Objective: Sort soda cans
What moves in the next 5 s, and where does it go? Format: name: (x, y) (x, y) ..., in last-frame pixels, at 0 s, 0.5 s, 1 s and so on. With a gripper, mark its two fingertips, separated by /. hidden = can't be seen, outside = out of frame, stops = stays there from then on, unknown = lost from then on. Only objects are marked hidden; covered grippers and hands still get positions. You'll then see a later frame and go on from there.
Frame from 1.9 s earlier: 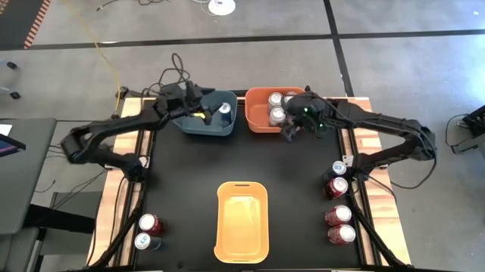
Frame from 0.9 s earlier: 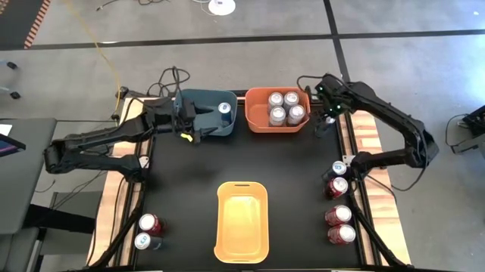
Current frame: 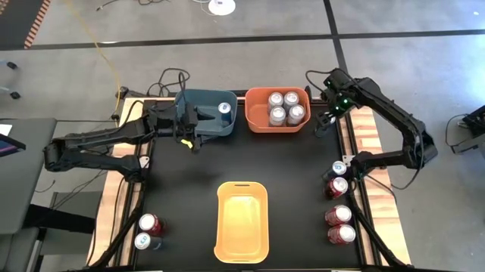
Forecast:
blue soda can: (324, 125) (324, 125) (324, 125) (324, 125) (320, 127) (296, 128) (252, 124) (221, 128) (207, 133) (210, 133) (213, 130)
left gripper: (217, 136)/(215, 117) (215, 138)/(213, 120) (214, 139)/(212, 121) (214, 139)/(211, 122) (214, 139)/(211, 122) (211, 138)/(208, 120) (209, 137)/(205, 119) (208, 139)/(206, 122) (208, 141)/(209, 125) (212, 139)/(211, 125) (213, 136)/(211, 124)
right gripper: (326, 128)/(316, 118) (330, 124)/(318, 115) (330, 125)/(318, 116) (329, 127)/(317, 119) (325, 131)/(313, 123) (300, 134)/(293, 123) (257, 131)/(252, 119) (226, 133)/(222, 121) (214, 138)/(211, 126) (216, 138)/(212, 125) (216, 138)/(213, 123)

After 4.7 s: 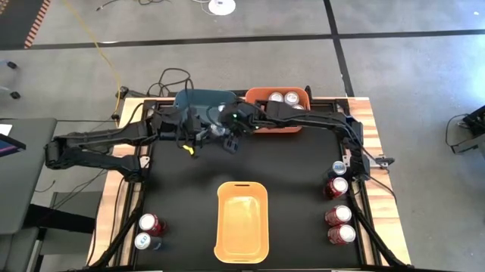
blue soda can: (212, 132) (214, 128) (201, 128) (192, 127) (199, 127) (198, 129) (197, 131) (197, 132) (198, 132) (200, 125) (207, 118)
left gripper: (214, 138)/(212, 125) (213, 135)/(210, 123) (203, 136)/(201, 123) (197, 137)/(195, 123) (204, 136)/(202, 122) (202, 138)/(200, 120) (200, 139)/(198, 118) (199, 140)/(197, 120) (199, 138)/(197, 122) (203, 129)/(196, 115) (211, 121)/(203, 110)
right gripper: (217, 138)/(214, 125) (215, 138)/(213, 122) (204, 141)/(202, 126) (195, 143)/(195, 129) (196, 142)/(197, 129) (196, 142)/(197, 130) (196, 143)/(197, 131) (196, 143)/(197, 131) (201, 146)/(202, 129) (225, 141)/(226, 123) (249, 129)/(256, 112)

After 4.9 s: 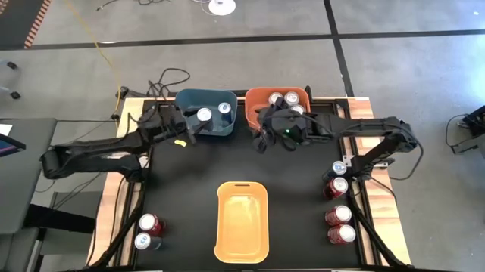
blue soda can: (205, 119) (214, 115) (219, 118) stops
left gripper: (209, 122)/(201, 110) (217, 118)/(209, 107) (222, 121)/(215, 109) (227, 124)/(220, 112) (227, 124)/(220, 110) (225, 123)/(217, 109) (211, 119)/(203, 104) (184, 135)/(182, 118) (187, 155)/(181, 141) (181, 168)/(181, 150) (176, 180)/(181, 159)
right gripper: (248, 128)/(255, 111) (254, 134)/(261, 115) (254, 135)/(261, 116) (254, 136)/(262, 117) (256, 138)/(263, 119) (256, 137)/(264, 119) (252, 127)/(262, 110) (255, 125)/(267, 109) (268, 132)/(277, 116) (257, 145)/(265, 129) (247, 157)/(252, 141)

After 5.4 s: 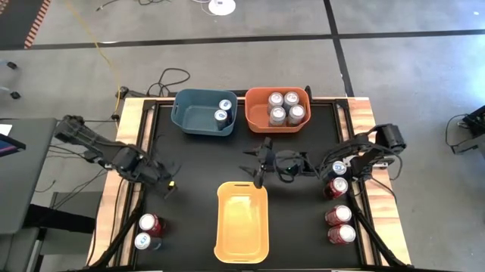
blue soda can: (148, 242) (148, 242) (148, 242) (148, 242) hidden hidden hidden hidden hidden (192, 189) (198, 141)
left gripper: (171, 190)/(181, 166) (158, 212)/(168, 195) (151, 225)/(164, 213) (144, 240)/(160, 233) (141, 251)/(157, 245) (141, 250)/(156, 241) (143, 250)/(154, 239) (148, 244)/(157, 232) (169, 220)/(178, 207) (190, 196)/(199, 183) (199, 147)/(199, 135)
right gripper: (239, 167)/(242, 152) (239, 166)/(243, 152) (239, 162)/(244, 148) (240, 160)/(245, 146) (242, 159)/(247, 146) (242, 157)/(249, 143) (242, 158)/(249, 144) stops

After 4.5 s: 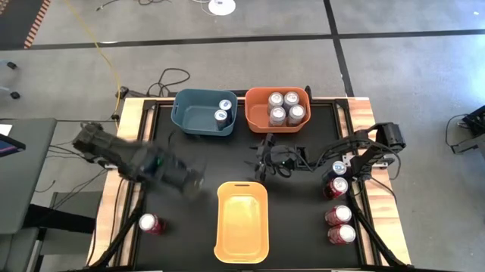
blue soda can: (192, 189) (198, 141) (205, 105) (216, 112) (217, 109) (217, 106) stops
left gripper: (190, 196)/(199, 183) (199, 147)/(199, 135) (210, 109)/(202, 99) (221, 115)/(213, 106) (223, 112)/(214, 103) (223, 109)/(214, 100) (220, 110)/(209, 101) (206, 127)/(199, 119) (186, 177)/(190, 164) (184, 190)/(191, 177) (182, 204)/(192, 190)
right gripper: (243, 162)/(249, 147) (244, 161)/(249, 147) (244, 160)/(249, 146) (246, 160)/(250, 146) (247, 161)/(251, 147) (249, 162)/(253, 148) (250, 163)/(254, 149) (250, 165)/(254, 150) (254, 163)/(259, 149) (276, 159)/(282, 143) (297, 154)/(305, 138)

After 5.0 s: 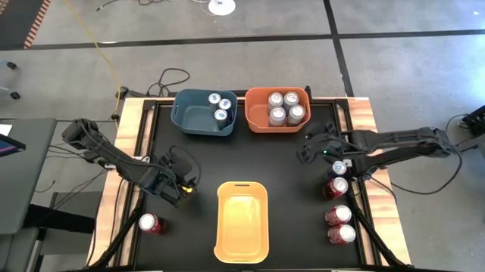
blue soda can: (334, 172) (334, 172) (334, 172) (334, 172) hidden hidden hidden hidden hidden (228, 152) (227, 148)
left gripper: (182, 204)/(192, 190) (185, 207)/(198, 192) (186, 208)/(201, 193) (188, 210)/(203, 193) (189, 210)/(205, 195) (194, 204)/(206, 188) (199, 197)/(207, 182) (203, 192)/(209, 177) (205, 189)/(212, 176) (209, 179)/(209, 166) (215, 165)/(204, 151)
right gripper: (297, 154)/(305, 138) (307, 161)/(311, 144) (322, 172)/(321, 156) (330, 179)/(329, 162) (330, 177)/(327, 163) (293, 169)/(290, 156) (256, 162)/(254, 149) (227, 157)/(225, 144) (227, 159)/(226, 147) (225, 158)/(224, 145) (225, 155)/(224, 141)

